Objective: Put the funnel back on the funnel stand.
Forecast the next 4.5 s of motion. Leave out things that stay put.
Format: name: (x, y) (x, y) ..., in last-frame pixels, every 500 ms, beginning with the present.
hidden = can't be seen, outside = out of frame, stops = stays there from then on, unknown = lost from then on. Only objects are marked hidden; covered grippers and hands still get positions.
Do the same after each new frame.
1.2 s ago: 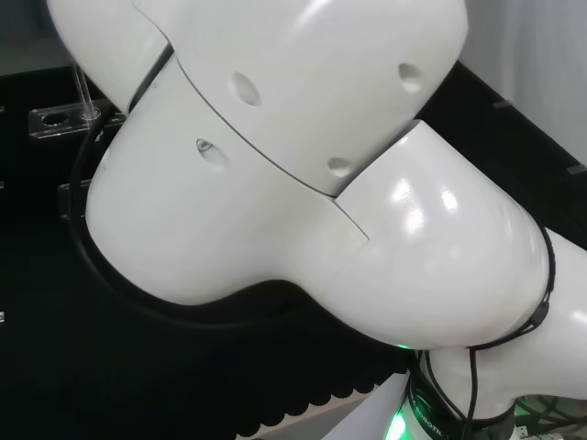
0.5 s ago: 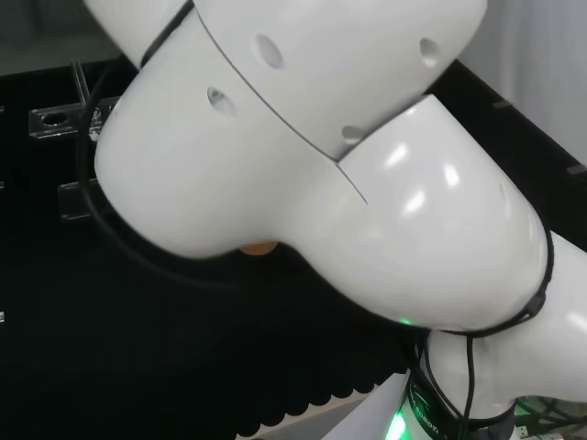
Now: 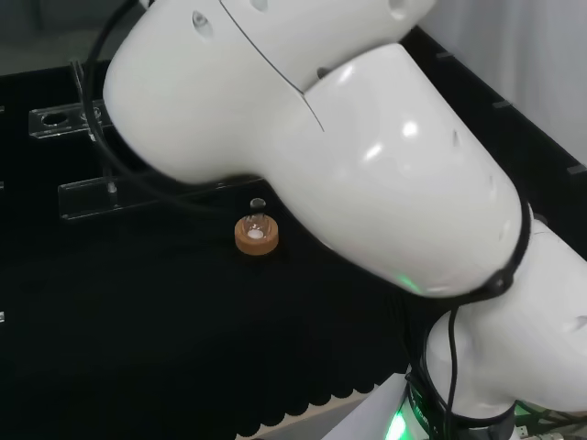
robot's hand: (261, 40) (248, 21) (234, 36) (237, 45) (236, 53) (237, 59) (234, 70) (225, 67) (227, 52) (229, 33)

